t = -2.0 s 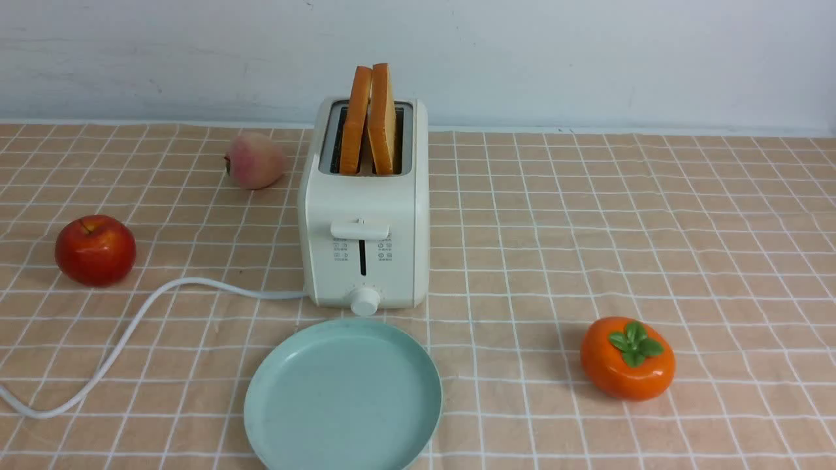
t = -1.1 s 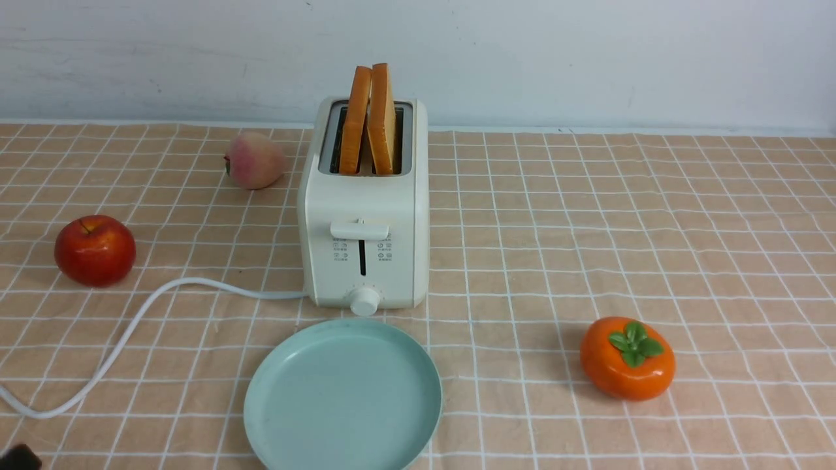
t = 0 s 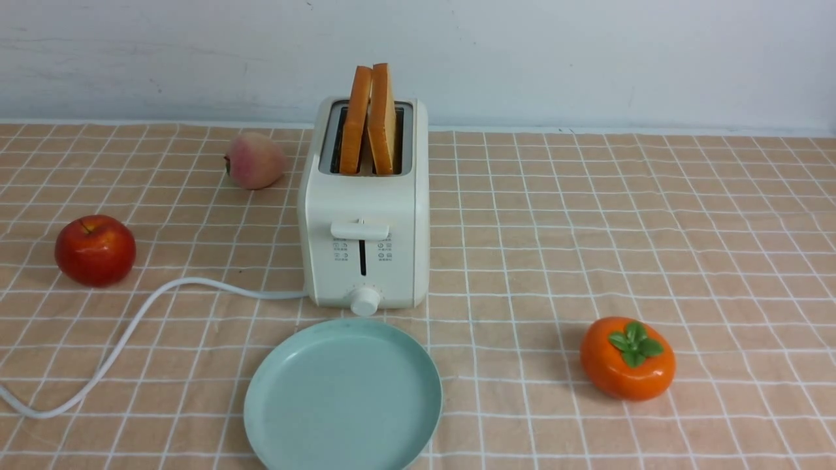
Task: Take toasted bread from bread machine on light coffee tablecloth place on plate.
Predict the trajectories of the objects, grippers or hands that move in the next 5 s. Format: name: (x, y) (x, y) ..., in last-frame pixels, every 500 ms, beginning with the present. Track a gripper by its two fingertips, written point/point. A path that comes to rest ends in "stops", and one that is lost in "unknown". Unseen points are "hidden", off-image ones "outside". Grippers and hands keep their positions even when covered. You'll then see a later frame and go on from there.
slice of toasted bread: (355, 128) (355, 128) (355, 128) (351, 126) (345, 124) (340, 121) (272, 94) (331, 321) (354, 372) (334, 383) (325, 398)
slice of toasted bread: (381, 125) (381, 125) (381, 125) (386, 125) (392, 125) (398, 124) stops
robot's left gripper: outside (3, 328)/(3, 328) (155, 319)/(155, 319) (328, 130)/(331, 130) (322, 129)/(371, 130) (331, 105)/(337, 106) outside (289, 339)/(296, 339) (331, 342)/(343, 339) (286, 346)/(315, 346) (228, 373)/(228, 373)
robot's right gripper: outside outside outside (829, 410)/(831, 410) (826, 405)/(828, 406) (824, 405)/(829, 406) (824, 407)/(829, 409) (823, 410)/(830, 412) (823, 400)/(832, 403) outside (780, 264)/(790, 267)

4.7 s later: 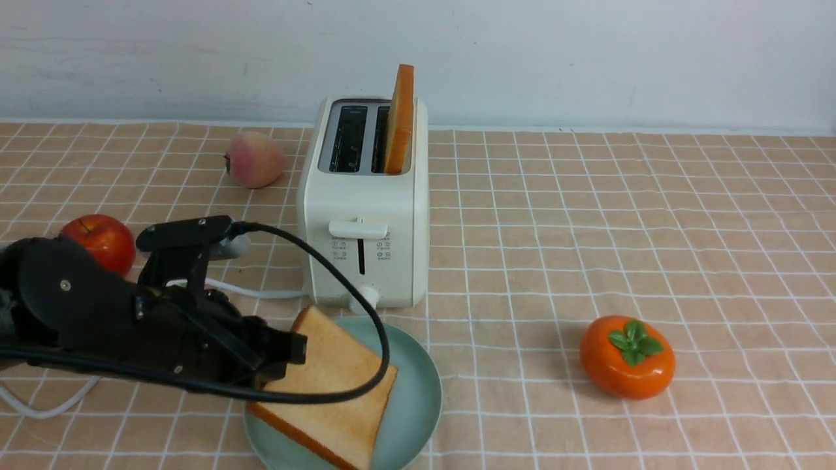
slice of toasted bread: (324, 389) (325, 404) stops
slice of toasted bread: (400, 125) (400, 125) (400, 125) (408, 98) (421, 123) (419, 260) (348, 352) (373, 372) (383, 377) stops
robot's left gripper: (274, 365)/(285, 365) (167, 361)/(167, 361) outside outside outside outside outside outside outside outside (32, 393)/(32, 393)
robot's right gripper: outside (704, 240)/(714, 243) (465, 143)/(497, 144) (380, 118)/(426, 124) outside (423, 280)/(434, 278) (359, 316)/(371, 318) (389, 321)/(425, 327) (638, 169)/(651, 171) outside outside

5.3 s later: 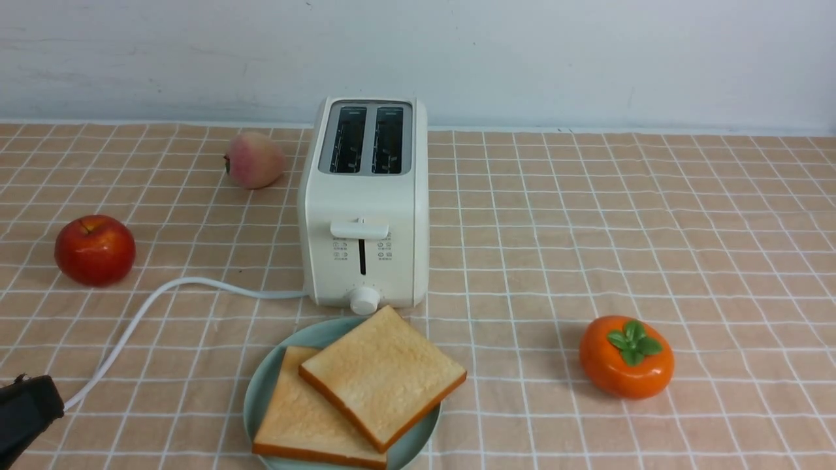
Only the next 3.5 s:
robot's left gripper: (35, 396)/(35, 396) (27, 397)/(28, 397) outside outside stops

